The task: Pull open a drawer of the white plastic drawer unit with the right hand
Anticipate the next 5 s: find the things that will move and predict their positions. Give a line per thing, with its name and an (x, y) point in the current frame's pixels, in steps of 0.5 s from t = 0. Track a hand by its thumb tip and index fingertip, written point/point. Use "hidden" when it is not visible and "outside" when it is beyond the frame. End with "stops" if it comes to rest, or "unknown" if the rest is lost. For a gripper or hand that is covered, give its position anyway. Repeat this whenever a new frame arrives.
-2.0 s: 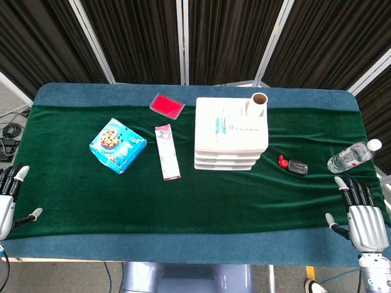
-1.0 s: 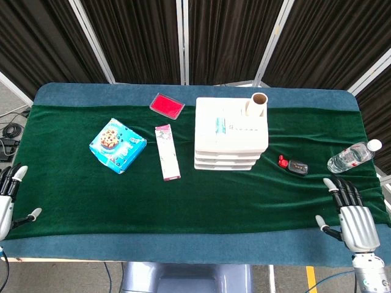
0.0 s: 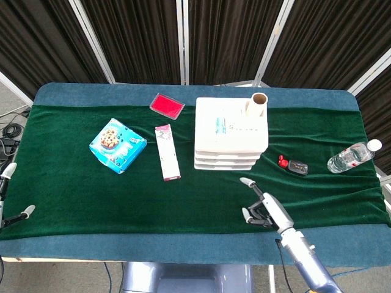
clear plastic drawer with green packets: (229, 141) (229, 141) (228, 141) (228, 140) (227, 140) (228, 140) (228, 140) (227, 140) (225, 142) (225, 146) (224, 153)
left robot hand: (33, 207)/(15, 164) (30, 206)/(10, 163) (28, 205)/(8, 162) (28, 204)/(6, 162) (28, 204)/(7, 162) (27, 204)/(6, 162) (28, 205)/(6, 162) (28, 205)/(7, 162) stops
right robot hand: (244, 210)/(242, 179) (229, 197)/(231, 168) (226, 188)/(230, 160) (226, 180)/(231, 155) (222, 180)/(226, 155) (220, 181)/(223, 156) (216, 181)/(219, 156) (214, 181)/(216, 157) (214, 181)/(214, 159) (214, 186)/(216, 165) (217, 191)/(213, 171)

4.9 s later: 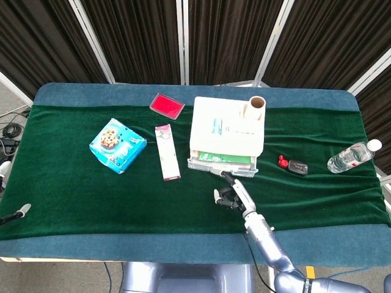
clear plastic drawer with green packets: (224, 153) (225, 154) (225, 154) (225, 154) (225, 154) (225, 154) (225, 154) (225, 154) (226, 160) (227, 167) (227, 170)
right robot hand: (216, 191)/(212, 170) (221, 193)/(216, 173) (231, 201)/(227, 177) (240, 209)/(234, 186) (248, 197)/(245, 174) (251, 190)/(245, 164) (247, 188)/(240, 162) (245, 186)/(242, 167) (246, 189)/(244, 173) (250, 195)/(247, 179) (252, 198)/(248, 183)

